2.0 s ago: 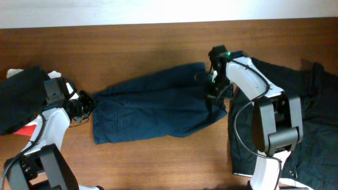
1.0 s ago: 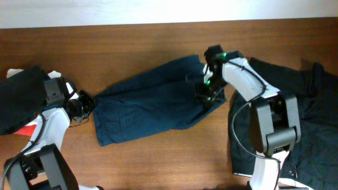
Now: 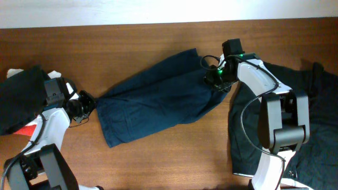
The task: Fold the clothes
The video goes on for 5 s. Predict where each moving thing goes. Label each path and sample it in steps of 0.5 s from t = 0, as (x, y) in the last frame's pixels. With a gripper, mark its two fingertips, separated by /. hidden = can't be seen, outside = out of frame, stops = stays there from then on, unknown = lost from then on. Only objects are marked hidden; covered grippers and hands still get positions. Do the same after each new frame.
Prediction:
navy blue shorts: (160, 99) (160, 99) (161, 99) (172, 85) (165, 89) (166, 88) (165, 94) (161, 100) (162, 103) (170, 103) (170, 103)
robot's left gripper: (92, 105)/(96, 101) (93, 106)/(96, 101) (92, 106)/(97, 100) (94, 107)/(100, 100) (96, 111)/(102, 104) (96, 111)/(102, 104) (96, 111)/(102, 104) (92, 89)/(98, 83) (110, 89)/(117, 85) (118, 97)/(125, 93) (119, 103)/(127, 99)
robot's right gripper: (201, 82)/(211, 88) (205, 83)/(213, 87) (210, 78)/(210, 78) (204, 29)/(204, 29) (186, 24)/(200, 27) (218, 47)/(237, 55) (222, 75)/(223, 75) (204, 112)/(204, 112) (224, 98)/(235, 99) (215, 70)/(237, 67) (214, 70)/(220, 69)

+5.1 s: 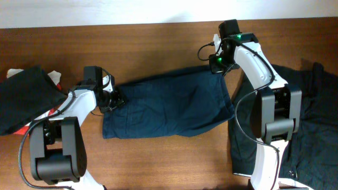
robot's left gripper: (120, 104)/(128, 99) (119, 104)/(127, 99) (119, 104)/(127, 99) (119, 104)/(127, 99) (119, 104)/(127, 99) (120, 103)/(128, 99) (120, 103)/(128, 99) (120, 103)/(128, 99) (121, 103)/(129, 99) (112, 100)/(129, 94) (94, 112)/(114, 104)
robot's right gripper: (216, 69)/(217, 69) (212, 65)/(225, 65) (218, 72)/(218, 72) (213, 64)/(225, 64) (218, 69)/(218, 69) (215, 55)/(221, 56) (227, 86)/(236, 87) (220, 110)/(227, 111) (233, 105)/(244, 109) (239, 84)/(252, 87) (211, 88)/(226, 87)

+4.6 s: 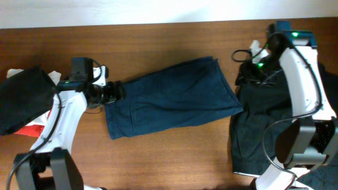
navy blue shorts: (174, 99) (174, 99) (174, 100) (156, 102) (135, 105) (131, 107) (135, 107) (155, 109) (157, 111) stops
robot's left gripper: (105, 99)/(125, 93) (96, 115)/(116, 107) (115, 111)/(119, 109) (97, 104)/(97, 104) (87, 89)/(87, 89) (91, 82)/(91, 82) (99, 82)/(99, 82) (154, 85)/(154, 85) (171, 96)/(172, 96) (142, 73)/(160, 69) (129, 78)/(146, 73)
robot's right gripper: (235, 84)/(249, 86) (211, 88)/(226, 87) (211, 88)/(227, 87) (203, 90)/(203, 90) (139, 121)/(140, 121) (141, 126)/(142, 125) (191, 110)/(193, 110) (191, 112)/(192, 111) (191, 112)/(192, 111) (214, 84)/(220, 84) (174, 106)/(180, 105)

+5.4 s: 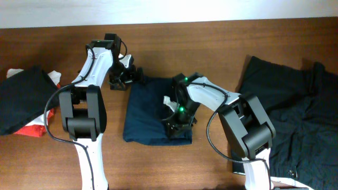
navy blue shorts: (158, 111) (166, 107) (174, 102) (178, 102) (146, 89) (91, 65) (43, 71) (24, 74) (27, 95) (27, 101) (26, 101)
robot's left gripper: (125, 88)/(145, 83) (125, 101)/(145, 95) (133, 63)/(152, 63) (153, 82)/(162, 82) (156, 88)/(156, 88) (76, 52)/(76, 52) (11, 61)/(11, 61) (7, 64)/(7, 64) outside outside (83, 57)/(106, 53)
robot's right gripper: (169, 137)/(175, 136) (200, 107)/(209, 107) (206, 91)/(215, 90) (207, 93)/(217, 93) (211, 95)/(221, 94) (235, 85)/(247, 86) (236, 86)/(247, 86) (236, 87)/(247, 88) (236, 87)/(247, 88) (235, 87)/(248, 88) (224, 86)/(246, 88)

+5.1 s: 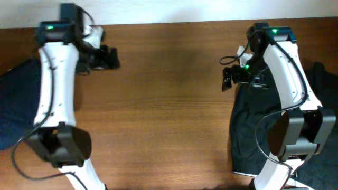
robot's left gripper: (95, 68)/(119, 65) (97, 98)/(122, 94) (81, 115)/(111, 113) (73, 145)/(108, 145) (76, 153)/(109, 153) (76, 153)/(110, 153) (76, 153)/(110, 153) (76, 153)/(110, 153) (76, 153)/(110, 153) (76, 153)/(110, 153) (78, 132)/(110, 132)
robot's right gripper: (223, 90)/(248, 93) (229, 113)/(254, 117) (241, 124)/(269, 122) (250, 131)/(282, 128) (249, 133)/(282, 127) (241, 124)/(272, 118) (235, 113)/(264, 108) (232, 117)/(260, 112) stops

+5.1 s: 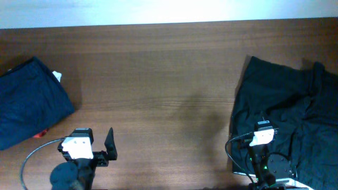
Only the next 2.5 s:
robot's left gripper: (79, 130)/(111, 129) (82, 117)/(112, 117) (84, 122)/(113, 120) stops

